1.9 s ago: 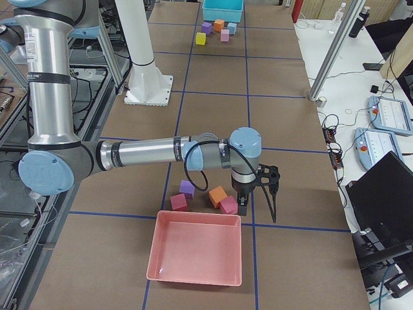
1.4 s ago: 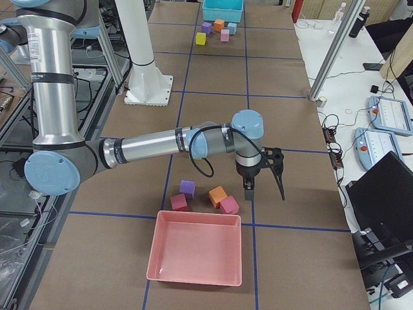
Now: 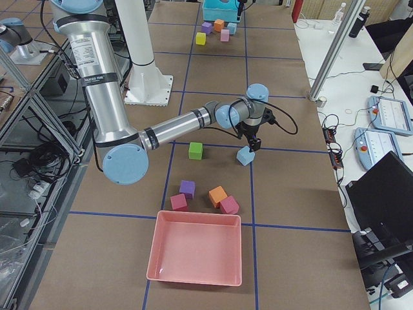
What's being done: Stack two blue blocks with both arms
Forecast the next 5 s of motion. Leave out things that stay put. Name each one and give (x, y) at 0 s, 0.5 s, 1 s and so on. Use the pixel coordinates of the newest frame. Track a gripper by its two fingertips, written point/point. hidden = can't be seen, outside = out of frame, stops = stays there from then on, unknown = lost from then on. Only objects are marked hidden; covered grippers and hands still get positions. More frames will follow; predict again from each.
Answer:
light blue block: (245, 156) (245, 156) (245, 156) (245, 156) (246, 154) (250, 145) (254, 136) (256, 120) (257, 103) (252, 87) (245, 82)
light blue block: (232, 28) (232, 28) (232, 28) (232, 28) (232, 28) (232, 28) (232, 28) (232, 28) (232, 28) (232, 28) (240, 26)
right gripper: (256, 149)/(250, 143) (255, 153)/(249, 146) (254, 156)/(247, 150) (253, 159)/(246, 152) (251, 158)/(243, 151) (255, 149)/(247, 142) (258, 139)/(251, 133) (258, 123)/(255, 117) (256, 106)/(258, 99) (249, 90)/(254, 84) (242, 85)/(246, 79)
left gripper: (239, 19)/(239, 15) (239, 20)/(239, 17) (238, 22)/(239, 18) (238, 23)/(239, 19) (238, 23)/(239, 20) (237, 24)/(238, 21) (235, 26)/(236, 22) (233, 28)/(235, 24) (232, 31)/(234, 26) (231, 31)/(233, 26) (240, 27)/(241, 23)

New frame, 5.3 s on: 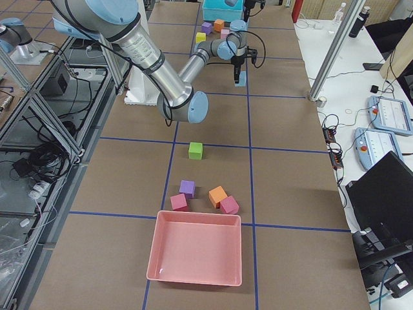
light blue block: (240, 79) (237, 84) (234, 90) stops
light blue block: (245, 24) (247, 26) (250, 29) (249, 38) hidden hidden hidden hidden hidden hidden (236, 83)
right gripper: (237, 83)/(241, 76) (234, 87)/(238, 81) (231, 92)/(234, 86) (236, 91)/(238, 84) (246, 97)/(248, 90) (257, 107)/(259, 100) (268, 117)/(270, 110) (268, 118)/(270, 111) (270, 123)/(273, 116) (277, 132)/(280, 125) (272, 149)/(275, 141)
left gripper: (245, 25)/(247, 21) (248, 28)/(248, 23) (252, 30)/(249, 26) (250, 39)/(249, 35) (247, 50)/(246, 46) (243, 62)/(243, 57) (239, 73)/(240, 68) (237, 77)/(238, 72) (238, 76)/(239, 71) (244, 67)/(245, 62) (248, 62)/(249, 57)

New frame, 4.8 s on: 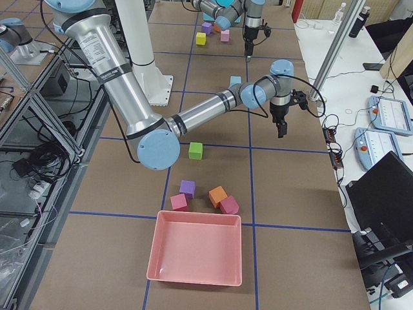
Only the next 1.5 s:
right gripper: (281, 138)/(283, 130) (262, 162)/(264, 155) (245, 185)/(246, 177) (237, 189)/(239, 182)

